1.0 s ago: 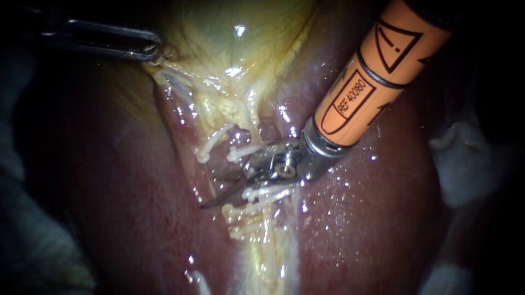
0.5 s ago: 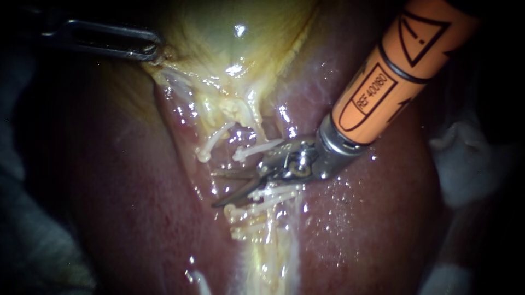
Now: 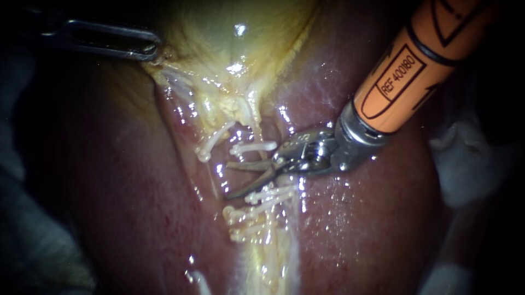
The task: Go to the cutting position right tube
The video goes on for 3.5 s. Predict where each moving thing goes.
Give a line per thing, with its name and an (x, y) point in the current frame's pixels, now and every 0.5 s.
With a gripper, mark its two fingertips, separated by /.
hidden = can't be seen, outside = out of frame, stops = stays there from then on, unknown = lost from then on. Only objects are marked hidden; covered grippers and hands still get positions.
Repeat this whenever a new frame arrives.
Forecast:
thin tube with white clips: (268, 165) (259, 166) (258, 166) (257, 166) (256, 166) (257, 166) (250, 166) (247, 167)
right gripper: (226, 165)/(224, 197) (240, 161)/(238, 198) (246, 164)/(246, 201) (253, 167)/(254, 203) (259, 170)/(262, 206) (227, 166)/(236, 203) (208, 163)/(216, 199) (200, 168)/(208, 203)

